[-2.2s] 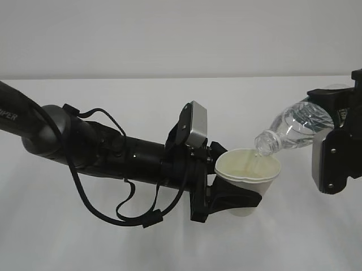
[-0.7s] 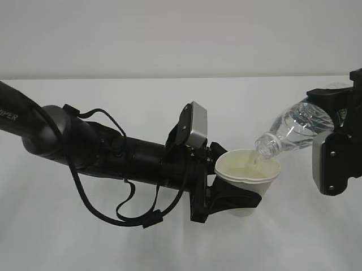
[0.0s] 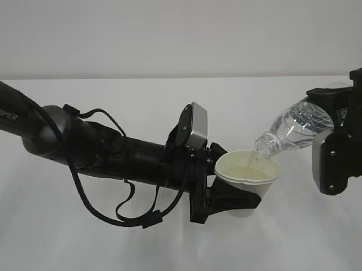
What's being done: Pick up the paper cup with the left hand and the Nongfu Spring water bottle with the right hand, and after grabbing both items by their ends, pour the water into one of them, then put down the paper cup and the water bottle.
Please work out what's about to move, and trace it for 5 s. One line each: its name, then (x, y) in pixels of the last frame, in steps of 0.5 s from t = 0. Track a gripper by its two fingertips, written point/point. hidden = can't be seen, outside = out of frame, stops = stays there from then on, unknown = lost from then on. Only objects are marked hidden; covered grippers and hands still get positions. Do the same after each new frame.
white paper cup: (247, 181) (246, 182) (246, 182) (245, 183) (245, 181) (245, 177) (245, 174) (245, 171) (245, 167) stops
clear water bottle with green label: (308, 120) (308, 120) (307, 120) (307, 120) (307, 120) (308, 120) (307, 110) (310, 99) (326, 70) (338, 62) (331, 92)
robot's left gripper: (253, 174)/(258, 197) (252, 175)/(258, 198) (250, 176)/(256, 199) (250, 176)/(256, 199) (250, 176)/(256, 199) (250, 170)/(257, 192) (250, 167)/(257, 188) (249, 162)/(257, 184) (249, 160)/(258, 181) stops
robot's right gripper: (313, 119)/(312, 94) (313, 119)/(312, 94) (312, 119)/(311, 94) (312, 119)/(311, 94) (312, 119)/(311, 94) (312, 121)/(314, 96) (309, 114)/(317, 88) (307, 109)/(321, 84) (311, 89)/(334, 68) (315, 80)/(341, 69) (307, 112)/(331, 107)

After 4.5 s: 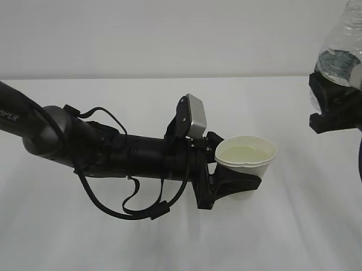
white paper cup: (245, 166) (245, 166) (245, 165) (245, 164) (244, 164) (244, 164) (244, 164) (244, 162) (243, 158) (243, 158) (241, 152)
clear water bottle with green label: (338, 62) (331, 94) (312, 102) (300, 109) (297, 111) (296, 112) (296, 113) (298, 115) (301, 115) (298, 119) (298, 119)
robot's left gripper: (250, 158)/(258, 179) (250, 158)/(258, 179) (250, 158)/(258, 179) (249, 156)/(258, 178) (249, 156)/(257, 178) (248, 155)/(257, 177) (248, 155)/(257, 177) (248, 153)/(257, 174) (246, 150)/(256, 170) (246, 150)/(256, 170) (244, 143)/(255, 162)
robot's right gripper: (314, 80)/(341, 70) (306, 112)/(330, 108) (292, 118)/(314, 114) (282, 123)/(303, 119) (280, 123)/(300, 120) (279, 123)/(299, 121) (278, 124)/(300, 122) (278, 127)/(303, 124) (281, 123)/(310, 119) (284, 131)/(314, 126) (307, 129)/(342, 123)

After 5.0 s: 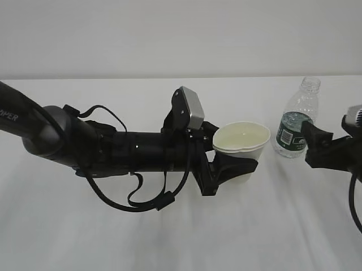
white paper cup: (241, 152) (228, 138) (194, 126) (160, 115) (127, 113) (108, 118) (94, 120) (92, 125) stops
robot's left gripper: (244, 143)/(255, 162) (229, 130)/(242, 146) (193, 111)/(205, 124) (163, 109)/(175, 119) (129, 108)/(141, 116) (108, 114)/(123, 122) (92, 116)/(109, 121) (89, 122)/(106, 127) (90, 123)/(107, 128) (88, 122)/(109, 128) (89, 123)/(114, 131)
robot's right gripper: (307, 129)/(342, 123) (328, 129)/outside (326, 129)/outside (323, 133)/(360, 127) (319, 138)/(355, 133) (319, 138)/(355, 133) (317, 142)/(352, 137) stops

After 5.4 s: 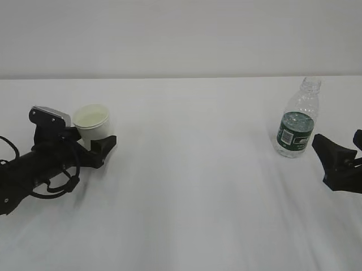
robot's left gripper: (88, 130)/(113, 139) (80, 130)/(106, 138) (66, 141)/(94, 149) (38, 123)/(68, 129) (11, 89)/(44, 95) outside/(21, 88) outside outside outside stops
robot's right gripper: (317, 142)/(352, 137) (317, 142)/(352, 137) (317, 142)/(351, 137) (324, 128)/(359, 125) (343, 85)/outside (361, 78)/outside outside outside outside stops

